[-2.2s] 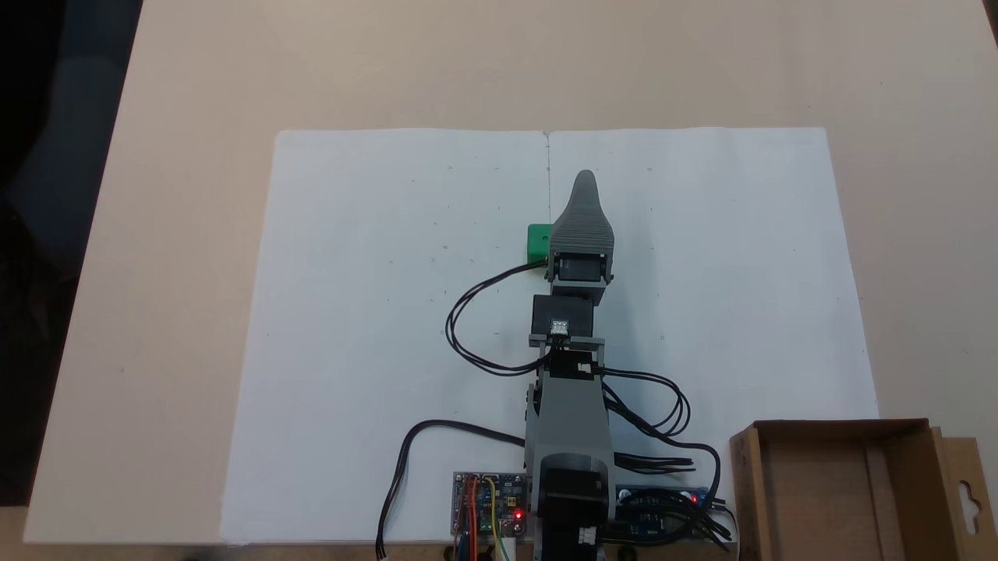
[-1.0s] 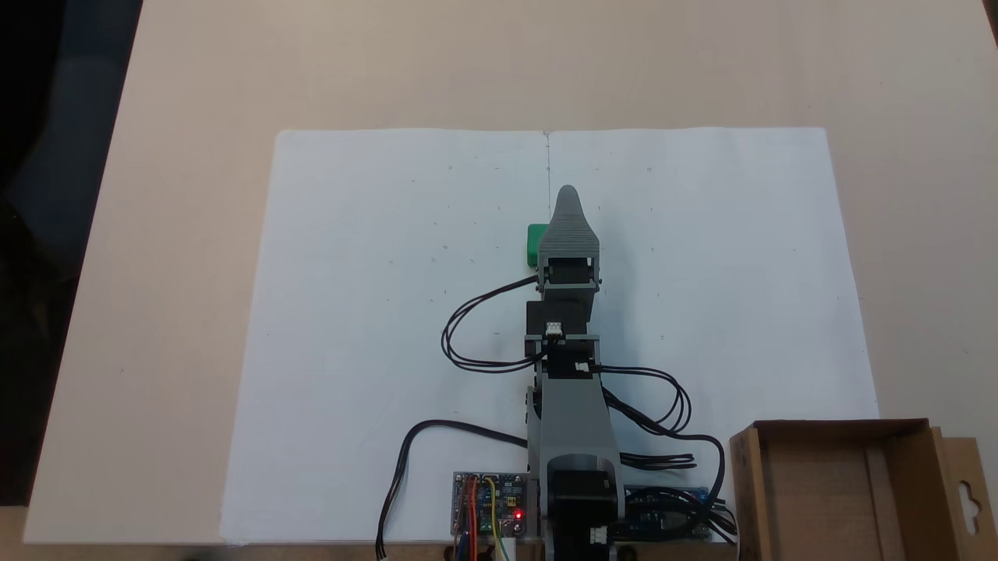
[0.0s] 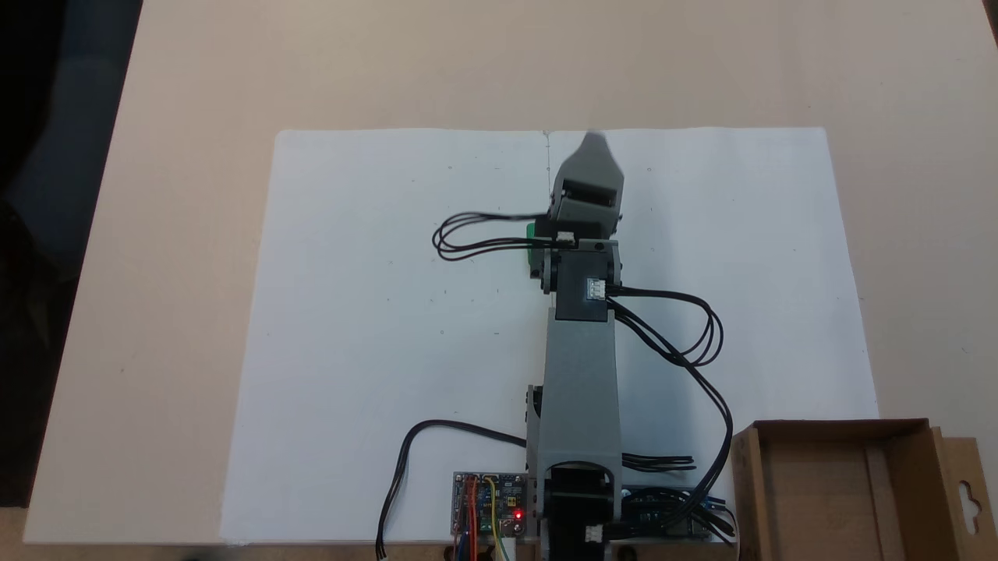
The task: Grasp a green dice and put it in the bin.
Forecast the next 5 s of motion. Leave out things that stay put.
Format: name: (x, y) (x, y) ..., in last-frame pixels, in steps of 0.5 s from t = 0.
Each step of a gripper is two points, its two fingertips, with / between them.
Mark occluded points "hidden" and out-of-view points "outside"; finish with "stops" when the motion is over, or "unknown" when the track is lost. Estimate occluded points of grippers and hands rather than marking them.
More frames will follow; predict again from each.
gripper: (595, 113)/(577, 166) (564, 186)/(548, 240) (543, 173)/(531, 223) (527, 194)/(527, 245) (530, 195)/(529, 243) (530, 190)/(528, 238) (530, 200)/(529, 247) (544, 195)/(541, 242) (549, 195)/(546, 242) (545, 196)/(542, 242) (539, 206)/(538, 245)

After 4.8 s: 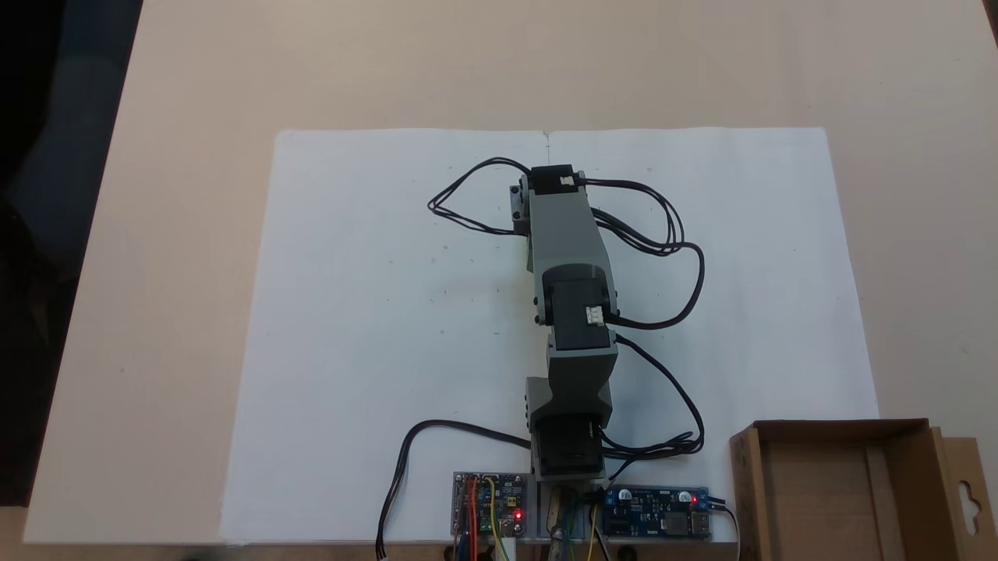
green dice: hidden hidden hidden hidden hidden hidden (866, 514) (836, 532) stops
gripper: (540, 200)/(539, 245) (539, 211)/(538, 246) (540, 223)/(539, 247) (597, 176)/(590, 202) (815, 158)/(789, 180) outside/(966, 397) (958, 512)/(915, 507) (939, 509)/(869, 499) outside/(926, 382) (863, 91)/(811, 142) (612, 187)/(596, 237)

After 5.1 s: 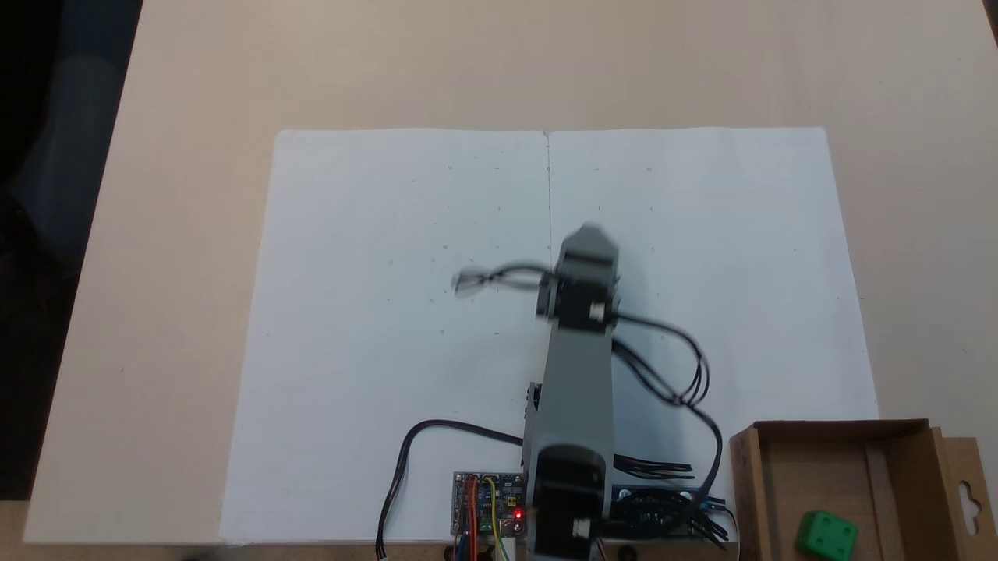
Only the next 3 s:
gripper: (587, 217)/(576, 266) (567, 232)/(559, 275) (571, 203)/(562, 242) (574, 187)/(564, 219) (577, 179)/(567, 203) stops

